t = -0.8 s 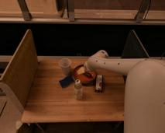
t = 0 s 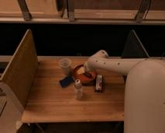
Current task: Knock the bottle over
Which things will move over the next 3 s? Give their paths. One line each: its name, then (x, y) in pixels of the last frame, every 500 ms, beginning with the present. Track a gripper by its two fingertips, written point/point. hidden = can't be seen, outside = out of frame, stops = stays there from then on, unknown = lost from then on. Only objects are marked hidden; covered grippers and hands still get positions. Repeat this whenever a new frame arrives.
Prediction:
clear plastic bottle with white cap: (79, 90) (79, 90) (79, 90) (79, 90) (79, 90) (79, 90) (72, 92)
robot's right gripper: (78, 73)/(91, 67) (78, 73)/(91, 67) (78, 73)/(91, 67) (81, 72)/(87, 69) (84, 76)/(85, 75) (86, 85)/(87, 84) (79, 91)/(80, 90)

